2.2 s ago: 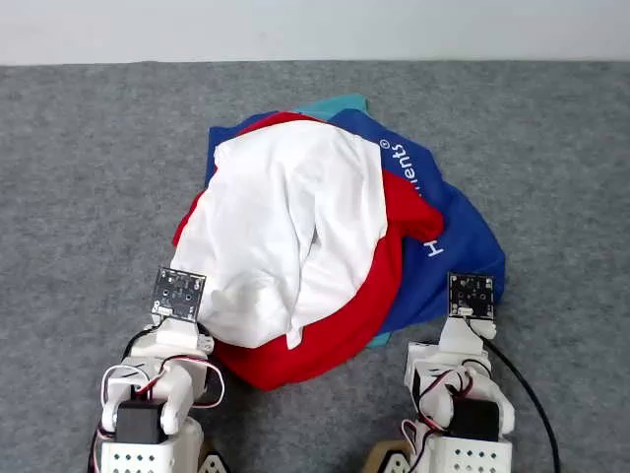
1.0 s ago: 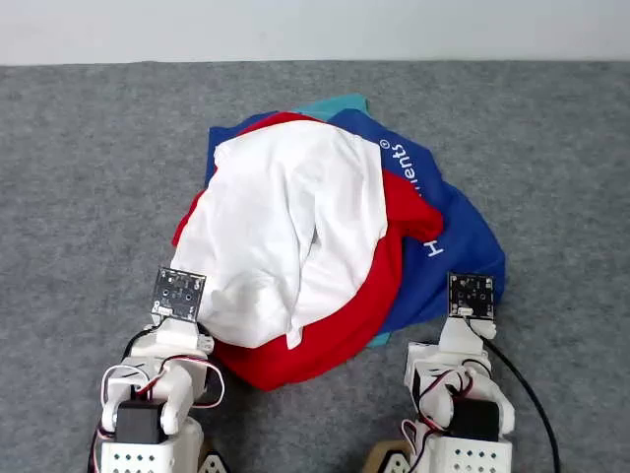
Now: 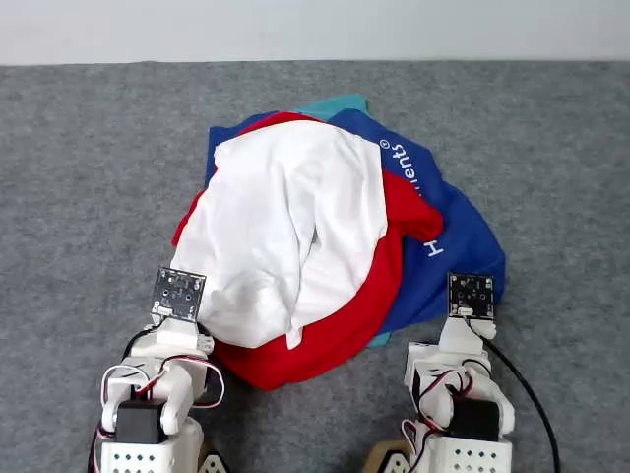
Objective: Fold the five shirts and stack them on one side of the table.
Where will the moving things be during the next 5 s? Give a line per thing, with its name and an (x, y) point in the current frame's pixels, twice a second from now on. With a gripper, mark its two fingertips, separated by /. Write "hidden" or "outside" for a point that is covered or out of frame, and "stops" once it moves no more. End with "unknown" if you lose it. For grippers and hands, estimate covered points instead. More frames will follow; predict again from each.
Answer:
white shirt: (280, 233) (280, 233) (280, 233) (280, 233) (280, 233) (280, 233) (277, 229) (225, 181) (85, 176) (24, 192) (39, 254)
red shirt: (301, 250) (301, 250) (301, 250) (301, 250) (301, 250) (301, 250) (300, 244) (248, 223) (109, 238) (38, 258) (48, 260)
left gripper: (191, 331)/(183, 330) (191, 331)/(183, 330) (189, 314)/(178, 311) (186, 293)/(172, 287) (184, 272)/(167, 263) (285, 311)/(255, 252) (303, 296)/(287, 266) (186, 215)/(177, 209) outside outside (203, 225)/(133, 177)

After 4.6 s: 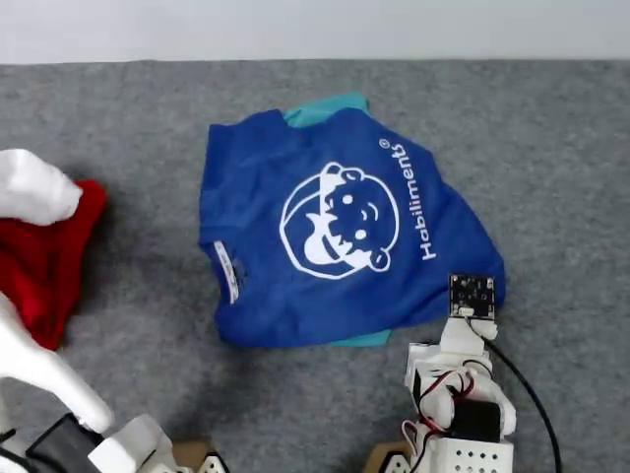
white shirt: (28, 191) (41, 270) (41, 270) (41, 270) (41, 270) (41, 270) (41, 270) (41, 270) (41, 275) stops
red shirt: (37, 258) (51, 260) stops
blue printed shirt: (341, 233) (341, 233) (341, 230) (323, 220) (207, 188) (49, 193) (33, 207) (39, 235) (25, 219) (18, 218) (26, 231)
teal shirt: (333, 221) (333, 221) (333, 220) (321, 210) (229, 182) (75, 208) (54, 212) (56, 231) (42, 249) (36, 257) (37, 263)
dark olive shirt: hidden hidden hidden hidden hidden (53, 248) (36, 260) (38, 274) (37, 269) stops
left gripper: outside (203, 225)/(133, 177) (271, 258)/(234, 229) (294, 259)/(284, 247) (169, 158)/(159, 154) outside outside outside outside outside outside

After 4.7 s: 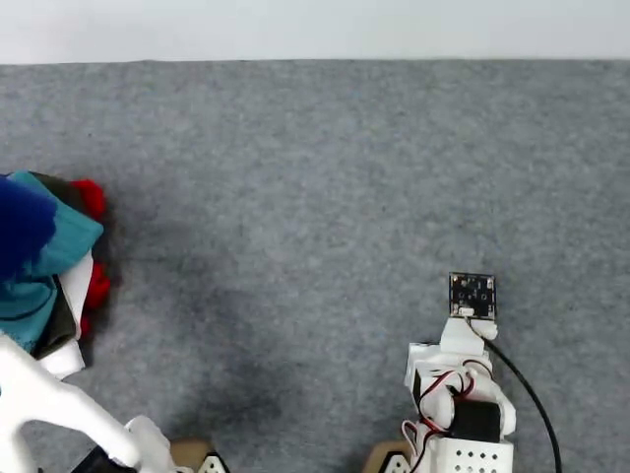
blue printed shirt: (18, 225) (31, 235) (45, 246) (46, 248) (45, 248) (144, 212) (268, 166) (394, 246) (353, 266) (332, 274) (329, 274)
teal shirt: (37, 256) (37, 267) (36, 278) (35, 280) (35, 280) (44, 273) (55, 265) (67, 260) stops
dark olive shirt: (35, 266) (35, 271) (35, 275) (34, 289) stops
left gripper: outside outside outside (71, 288)/(31, 251) (68, 285)/(52, 271) (149, 191)/(139, 181) (252, 76)/(241, 61) (349, 128)/(341, 118) (276, 204)/(251, 187) (188, 249)/(154, 230) (121, 276)/(93, 264)
right gripper: (445, 345)/(453, 345) (445, 345)/(453, 345) (445, 345)/(453, 345) (445, 345)/(453, 345) (445, 345)/(453, 345) (445, 345)/(453, 345) (445, 345)/(453, 345) (445, 345)/(453, 345) (444, 345)/(451, 345) (441, 317)/(450, 315) (435, 287)/(449, 281)

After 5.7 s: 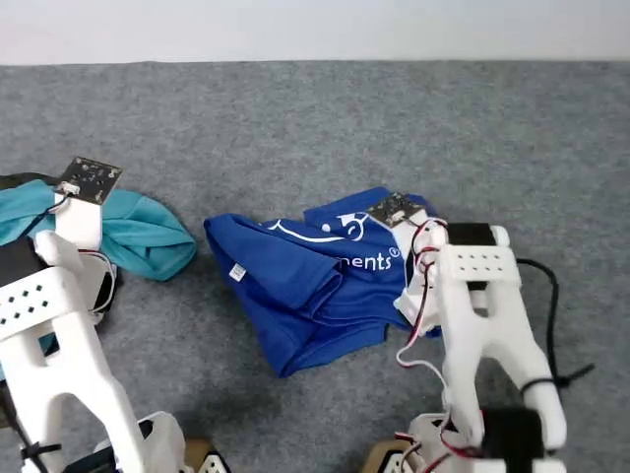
blue printed shirt: (329, 274) (329, 274) (321, 272) (308, 257) (286, 273) (266, 294) (262, 294) (262, 294) (262, 294) (262, 276) (260, 211)
left gripper: (102, 290)/(79, 282) (102, 290)/(79, 282) (102, 290)/(79, 282) (54, 299)/(28, 296) outside (8, 304)/(0, 300) (109, 299)/(77, 287) (135, 313)/(110, 303) (136, 333)/(128, 327) (118, 272)/(108, 268) (81, 175)/(71, 171)
right gripper: (417, 317)/(451, 292) (413, 333)/(429, 319) (419, 274)/(427, 268) (353, 168)/(363, 160) (255, 205)/(263, 195) (201, 246)/(209, 231) (286, 220)/(308, 198) (308, 221)/(325, 205) (311, 229)/(319, 223) (309, 185)/(317, 179) (364, 106)/(374, 99)

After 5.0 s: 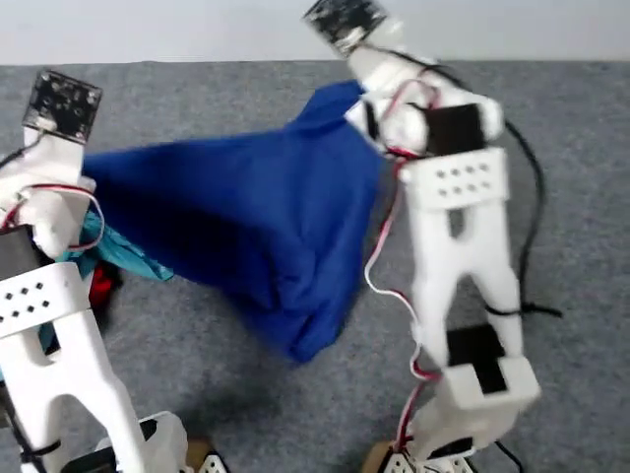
blue printed shirt: (260, 211) (357, 215) (395, 216) (393, 216) (392, 217) (392, 217) (390, 215) (355, 220) (317, 257) (309, 279) (312, 281)
left gripper: (81, 175)/(71, 171) (67, 129)/(54, 125) (170, 184)/(155, 163) (285, 242)/(269, 207) (330, 252)/(316, 221) (335, 252)/(327, 242) (323, 225)/(317, 215) (247, 184)/(240, 176) (196, 247)/(186, 224) (190, 307)/(179, 269) (198, 326)/(188, 281)
right gripper: (364, 106)/(374, 99) (402, 109)/(412, 100) (415, 117)/(425, 108) (413, 122)/(423, 112) (414, 122)/(424, 112) (414, 122)/(424, 112) (431, 120)/(441, 110) (452, 126)/(462, 118) (406, 184)/(415, 176) (379, 216)/(389, 208) (389, 211)/(398, 203)

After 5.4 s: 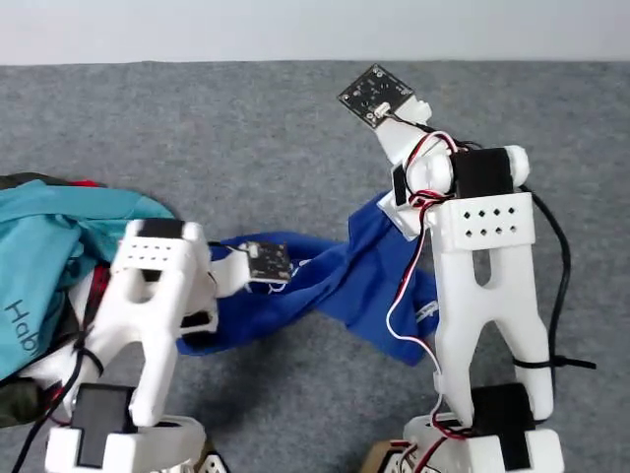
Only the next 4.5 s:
blue printed shirt: (315, 282) (316, 282) (317, 282) (310, 256) (303, 229) (295, 203) (304, 175) (308, 206) (316, 209) (325, 154)
left gripper: (205, 341)/(195, 290) (205, 329)/(198, 299) (205, 317)/(201, 307) (141, 247)/(135, 237) (77, 177)/(70, 167) (14, 106)/(4, 97) (6, 101)/(2, 95) (0, 146)/(0, 142) (0, 154)/(0, 150) (0, 114)/(0, 110)
right gripper: (396, 207)/(406, 199) (397, 206)/(407, 198) (398, 205)/(408, 197) (445, 161)/(459, 152) (492, 117)/(510, 106) (539, 73)/(561, 61) (604, 48)/(613, 38) (628, 87)/(628, 80) (628, 95)/(628, 89) (628, 57)/(628, 51)

